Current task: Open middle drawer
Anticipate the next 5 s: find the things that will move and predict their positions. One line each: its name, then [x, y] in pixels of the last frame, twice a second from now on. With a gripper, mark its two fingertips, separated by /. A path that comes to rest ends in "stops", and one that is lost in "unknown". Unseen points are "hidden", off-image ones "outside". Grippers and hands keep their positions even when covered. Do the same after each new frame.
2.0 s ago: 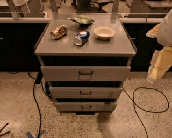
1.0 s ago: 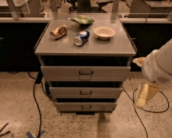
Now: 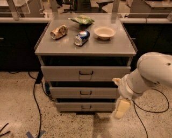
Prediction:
robot gripper: [113, 80]/[117, 118] [107, 85]/[112, 122] [106, 88]/[110, 123] [106, 89]/[110, 122] [106, 90]/[111, 121] [101, 91]/[105, 120] [99, 91]/[103, 119] [96, 91]/[101, 118] [93, 90]/[98, 115] [93, 89]/[97, 113] [92, 87]/[96, 111]

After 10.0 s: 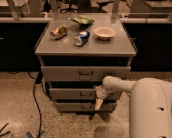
gray drawer with black handle: [86, 93] [86, 93] [86, 95] [86, 94] [86, 94] [86, 95] [86, 95] [86, 97] [86, 99] [86, 100] [86, 102]
robot gripper: [93, 86]/[96, 110] [94, 87]/[97, 111] [95, 90]/[97, 115] [95, 89]/[97, 114] [95, 88]/[97, 112] [95, 89]/[97, 113] [95, 90]/[97, 114] [96, 92]/[98, 116] [97, 95]/[98, 119] [98, 96]/[98, 120] [99, 99]/[97, 123]

